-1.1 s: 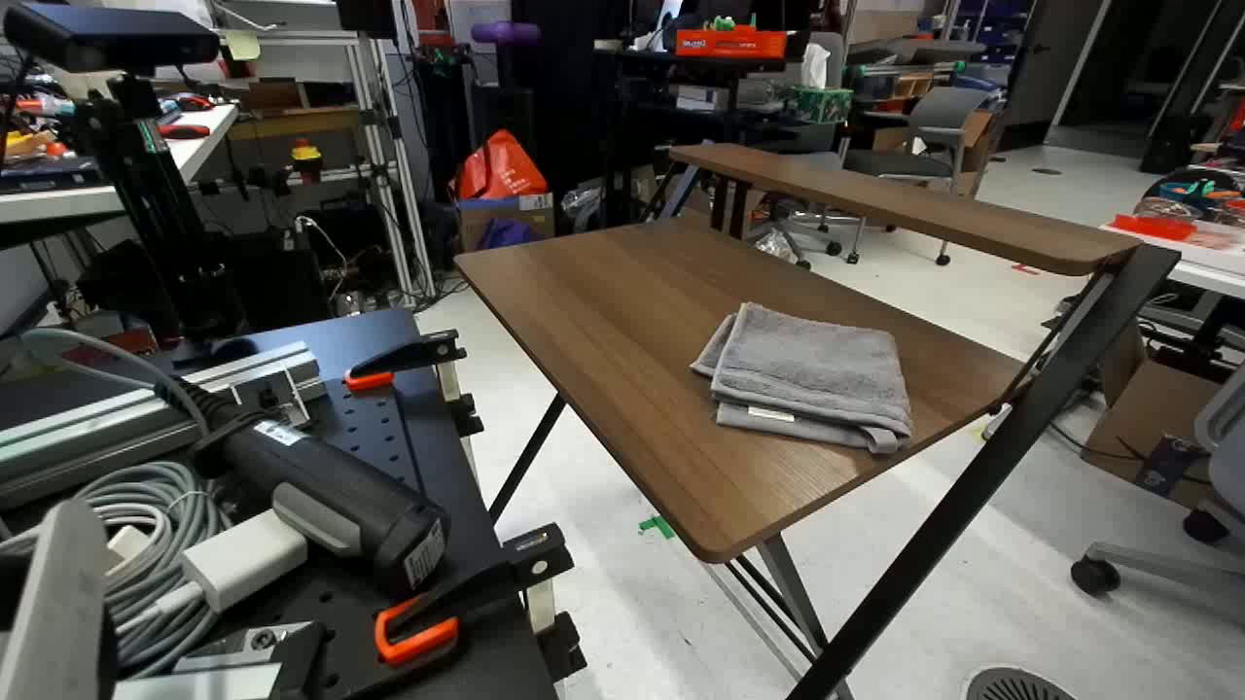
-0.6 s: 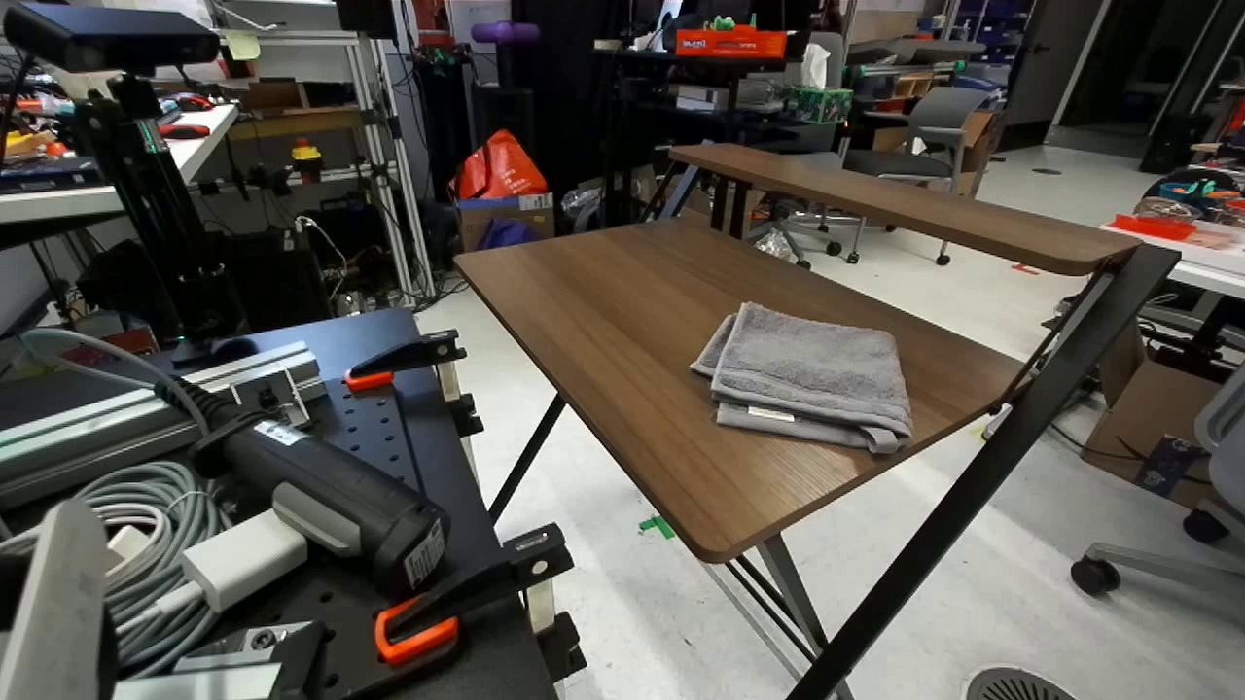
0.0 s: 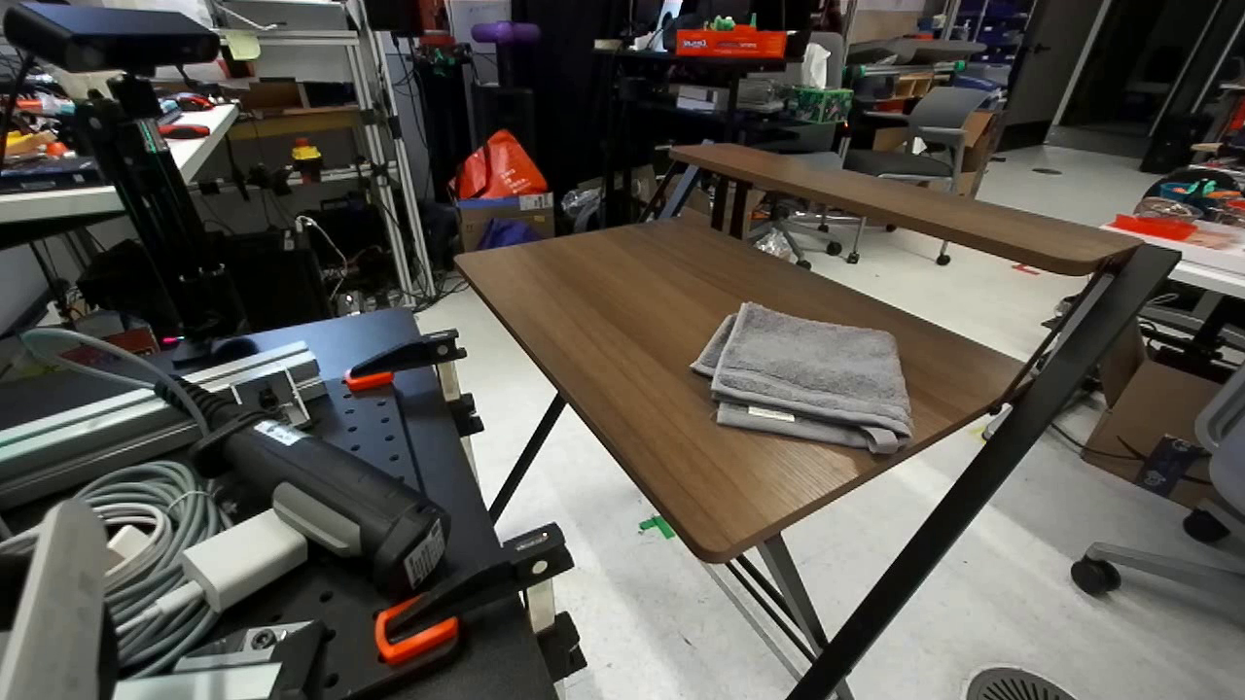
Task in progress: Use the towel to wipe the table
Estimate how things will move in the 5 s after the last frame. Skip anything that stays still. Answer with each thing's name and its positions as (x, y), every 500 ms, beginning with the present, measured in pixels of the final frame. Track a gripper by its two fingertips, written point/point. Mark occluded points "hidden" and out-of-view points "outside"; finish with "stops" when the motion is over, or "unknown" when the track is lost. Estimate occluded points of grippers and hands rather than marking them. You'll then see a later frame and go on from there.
folded gray towel: (805, 375) (805, 375) (805, 375) (805, 375) (805, 375) (803, 374) (779, 357) (717, 310) (669, 289) stops
gripper: (396, 24)/(415, 32) (564, 52)/(583, 47) (710, 194)/(742, 169) (761, 323)/(798, 289) (795, 394)/(835, 358) (795, 401)/(837, 366) (751, 391)/(787, 360) (691, 348)/(716, 322) (654, 320)/(674, 300) (666, 272)/(684, 257) (659, 240)/(677, 228)

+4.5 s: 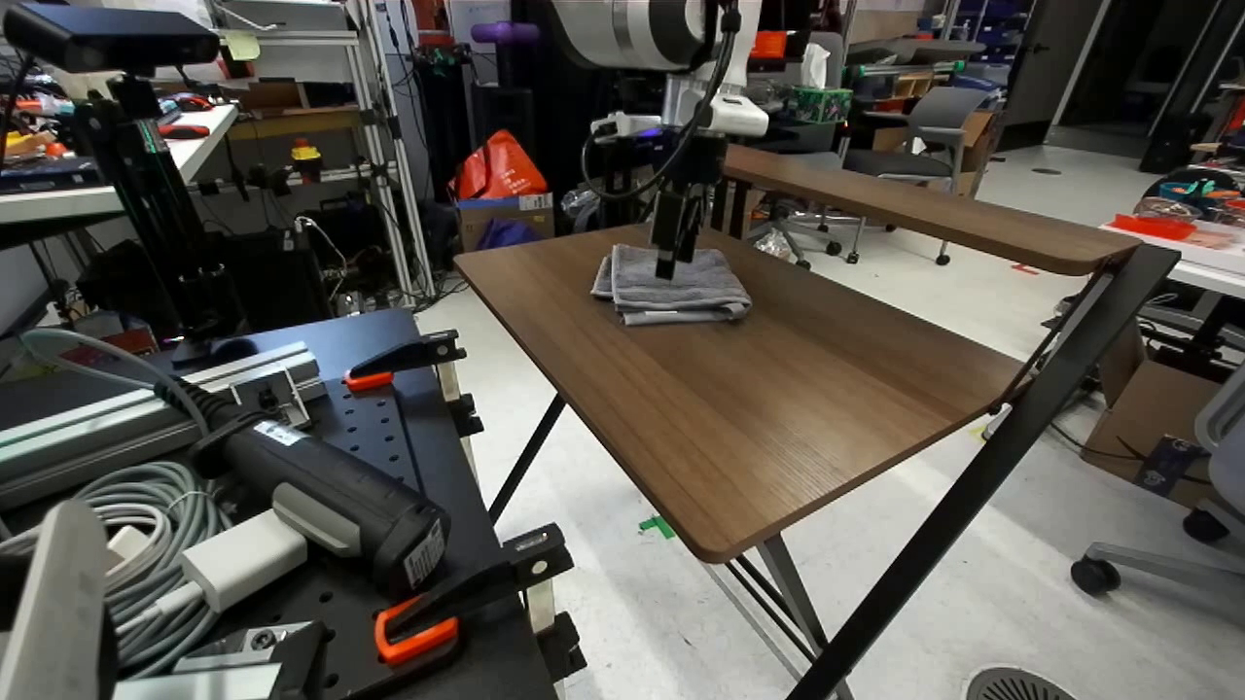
folded gray towel: (671, 284) (671, 284) (673, 285) (699, 299) (771, 337) (834, 374) (837, 371) (837, 371) (830, 369) (767, 334) (688, 293)
gripper: (666, 277)/(684, 262) (661, 239)/(678, 227) (647, 275)/(663, 261) (665, 309)/(682, 293) (742, 356)/(766, 336) (789, 387)/(820, 367) (815, 298)/(850, 279) (835, 332)/(878, 313) (810, 398)/(853, 375) (749, 385)/(782, 361) (670, 329)/(690, 308)

